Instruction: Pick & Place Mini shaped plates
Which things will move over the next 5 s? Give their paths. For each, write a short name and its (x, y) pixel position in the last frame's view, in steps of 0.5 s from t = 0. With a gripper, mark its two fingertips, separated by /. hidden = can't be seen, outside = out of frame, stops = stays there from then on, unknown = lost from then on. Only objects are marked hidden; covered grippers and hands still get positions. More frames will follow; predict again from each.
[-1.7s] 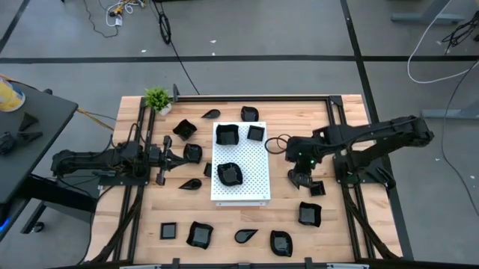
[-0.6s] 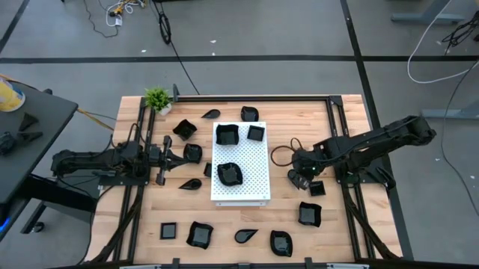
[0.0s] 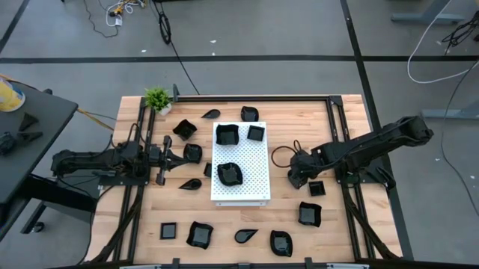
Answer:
robot's right gripper: (296, 181)/(303, 176) (293, 182)/(301, 178) (295, 182)/(300, 180) (297, 182)/(299, 181) (297, 181)/(298, 180) (295, 180)/(297, 179) (294, 180)/(299, 177) (293, 181)/(299, 178) (295, 181)/(297, 180) stops

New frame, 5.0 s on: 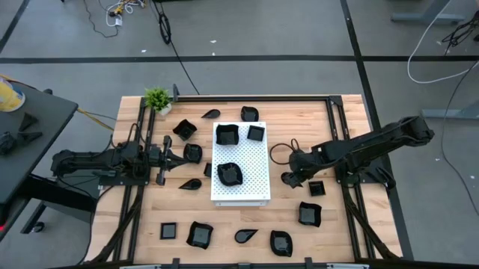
black teardrop dish: (290, 179) (284, 173) (278, 167) (265, 166) (259, 165) (258, 165) (259, 168) (258, 172) stops
robot's right gripper: (294, 179)/(294, 179) (302, 170)/(302, 170) (285, 165)/(285, 165) (270, 164)/(270, 164) (264, 163)/(264, 163) (261, 162)/(261, 162) (260, 163)/(260, 162) (256, 166)/(256, 166) stops

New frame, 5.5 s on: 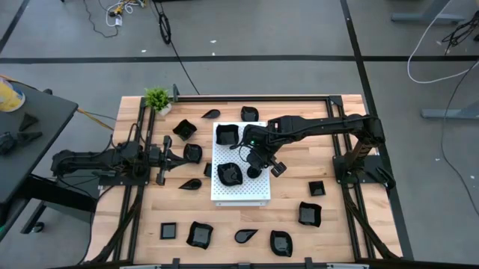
robot's right gripper: (257, 167)/(254, 163) (259, 160)/(256, 155) (273, 164)/(270, 159) (291, 167)/(289, 162) (300, 168)/(299, 163) (312, 176)/(310, 172) (310, 176)/(312, 172) (311, 179)/(314, 176) (320, 181)/(324, 179) (317, 186)/(321, 183) (302, 179)/(301, 175)

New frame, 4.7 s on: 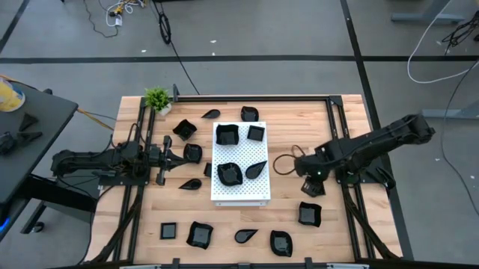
robot's right gripper: (310, 186)/(312, 182) (301, 175)/(300, 171) (309, 171)/(307, 168) (308, 176)/(306, 172) (316, 181)/(314, 178) (313, 183)/(311, 180) (314, 185)/(312, 181) (314, 184)/(312, 182) (313, 183)/(313, 183) (313, 183)/(313, 183) (317, 176)/(317, 176)

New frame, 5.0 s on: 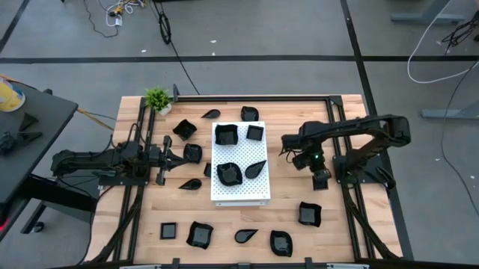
small black square dish: (320, 183) (300, 167) (260, 143) (255, 132) stops
robot's right gripper: (317, 176)/(317, 176) (300, 160)/(300, 160) (266, 138)/(266, 138) (262, 129)/(262, 129) (263, 129)/(263, 129) (263, 128)/(264, 129) (260, 135)/(263, 136) (263, 139)/(265, 139) (276, 163)/(277, 160) (298, 182)/(298, 178) (310, 194)/(310, 190)

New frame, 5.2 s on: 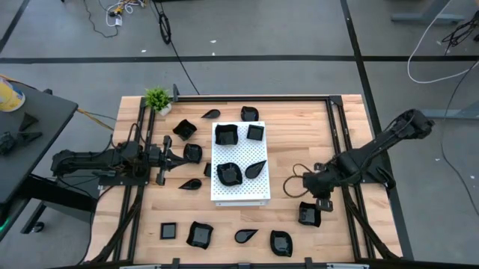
black wavy square bowl: (310, 214) (310, 214) (310, 214) (309, 218) (310, 221) (307, 218) (294, 205) (266, 179) (235, 145) (226, 129) (219, 120)
robot's right gripper: (314, 198)/(314, 194) (310, 210)/(309, 200) (310, 210)/(310, 200) (308, 213)/(308, 209) (309, 212)/(309, 212) (306, 210)/(306, 210) (299, 199)/(299, 199) (269, 174)/(269, 174) (237, 144)/(237, 144) (233, 129)/(233, 130) (229, 122)/(229, 122)

